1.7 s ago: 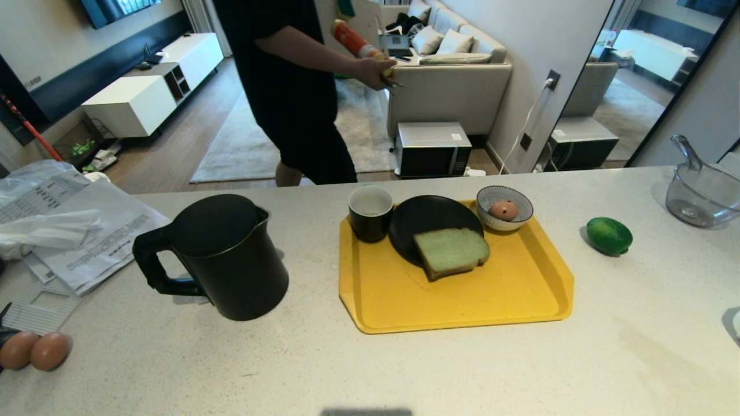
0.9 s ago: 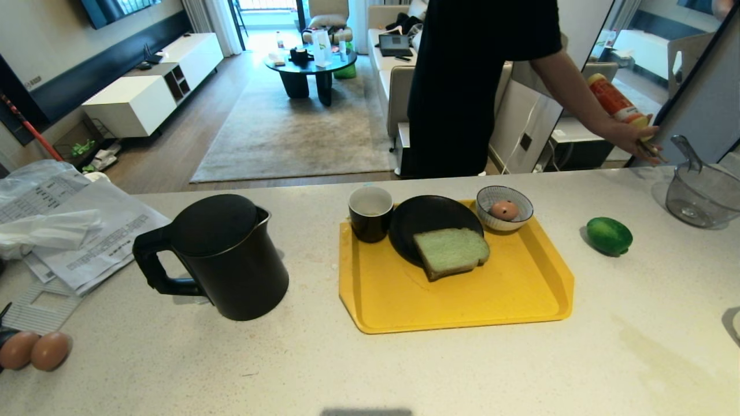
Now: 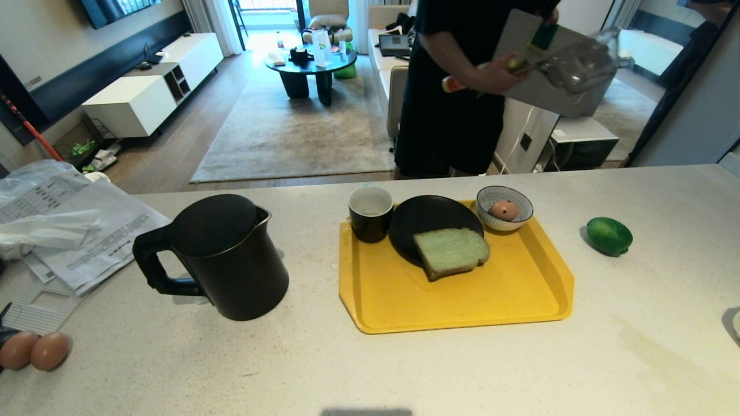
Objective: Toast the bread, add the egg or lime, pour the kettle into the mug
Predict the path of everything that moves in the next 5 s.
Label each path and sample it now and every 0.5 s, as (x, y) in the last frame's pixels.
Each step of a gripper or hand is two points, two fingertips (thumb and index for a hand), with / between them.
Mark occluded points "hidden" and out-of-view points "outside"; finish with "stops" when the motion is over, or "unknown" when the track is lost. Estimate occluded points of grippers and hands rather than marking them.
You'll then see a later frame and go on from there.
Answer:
human hand: (517, 54)/(528, 75) (333, 26)/(335, 38) (163, 3)/(156, 9) (32, 14)/(30, 29) outside outside outside outside outside outside outside
robot's right gripper: outside outside outside outside outside outside outside (700, 353)/(700, 354) (617, 281)/(617, 281) (586, 272)/(594, 279) (542, 264)/(563, 286)

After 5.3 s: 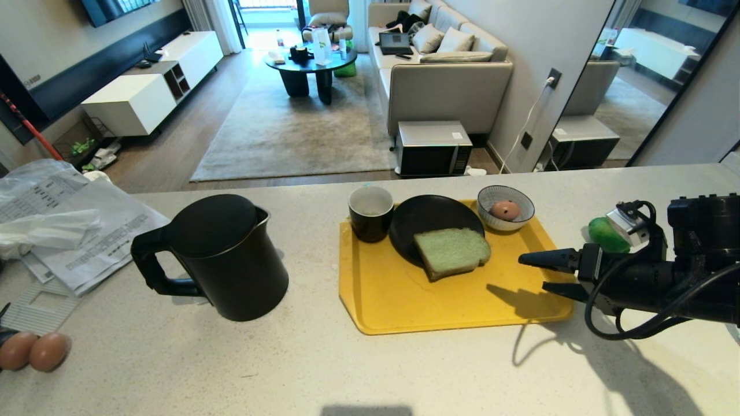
robot's right gripper: (523, 259)/(548, 285) (513, 249)/(542, 278) (501, 239)/(534, 269) (488, 251)/(522, 280) (478, 246)/(511, 273) (469, 244)/(501, 271) (465, 242)/(497, 268) (463, 237)/(495, 264) (468, 240)/(490, 258) (480, 253)/(481, 254) (491, 240)/(492, 241)

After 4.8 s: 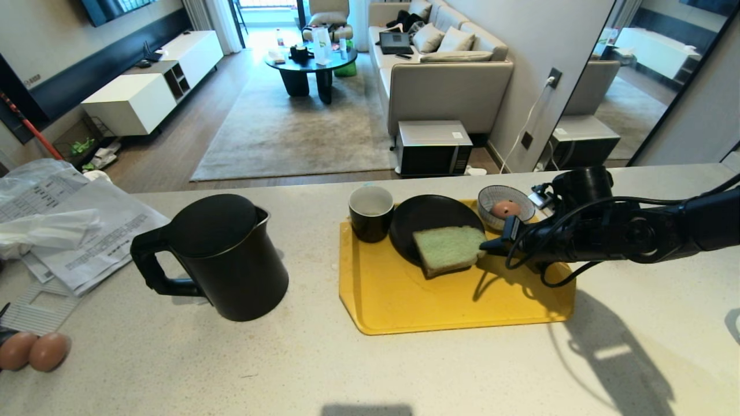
green bread slice: (449, 251) (475, 233) (511, 202) (603, 179) (659, 172) (672, 175) (675, 179) (677, 184) (676, 189) (674, 194) (673, 197)
robot's right gripper: (485, 248)/(486, 249) (505, 218)/(506, 219) (552, 187)/(553, 188) (652, 167)/(653, 168) (718, 168)/(720, 168) (737, 170)/(739, 170) outside outside outside outside (739, 195)/outside

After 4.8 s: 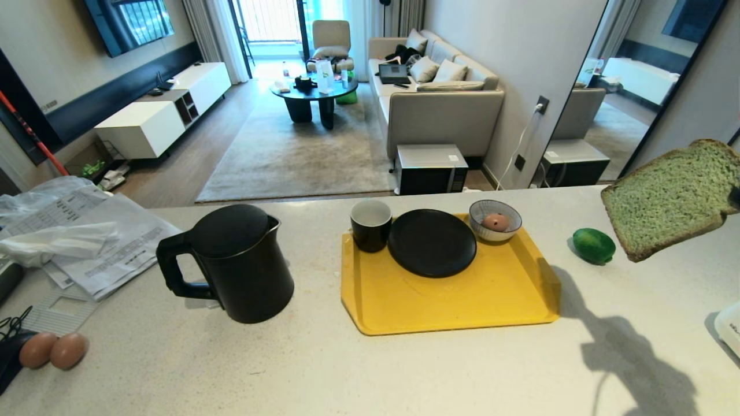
green bread slice: (673, 198) (674, 197) (676, 197) (678, 200) (686, 223) (697, 231) (703, 227) (707, 228) (712, 229) stops

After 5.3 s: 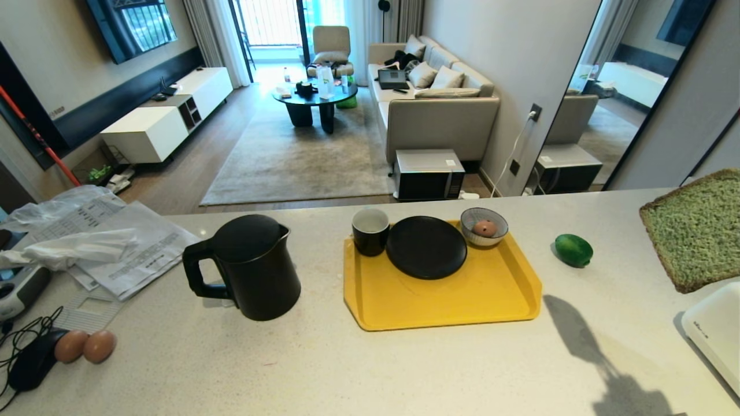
green bread slice: (715, 228) (714, 226) (713, 222) (709, 225) (722, 226) (714, 225) (716, 213) (704, 186) (686, 183) (662, 182) (627, 174)
robot's right gripper: outside outside outside outside outside outside outside outside outside (718, 183)/(719, 182) (670, 153)/(672, 153)

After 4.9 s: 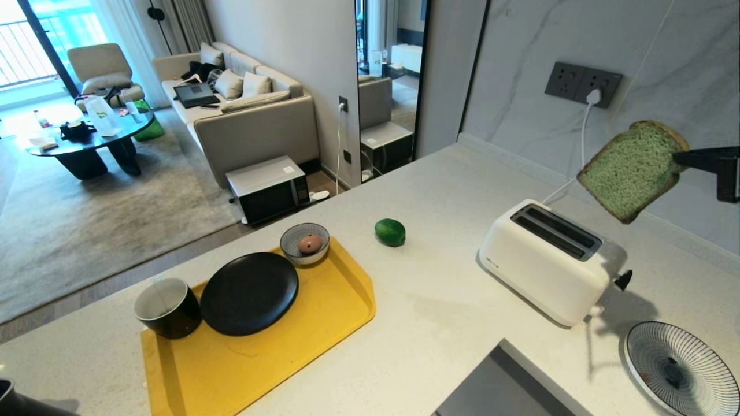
green bread slice: (634, 170) (608, 184) (591, 196) (584, 206) (578, 215) (574, 219) (570, 224) stops
robot's right gripper: (680, 158)/(681, 158) (643, 168)/(644, 168) (629, 183)/(630, 183) (620, 197)/(621, 197) (615, 204)/(615, 203) (610, 209)/(611, 208) (604, 215)/(605, 215) (594, 229)/(610, 211) (606, 241)/(633, 212) (627, 234)/(670, 214) (670, 248)/(671, 247)

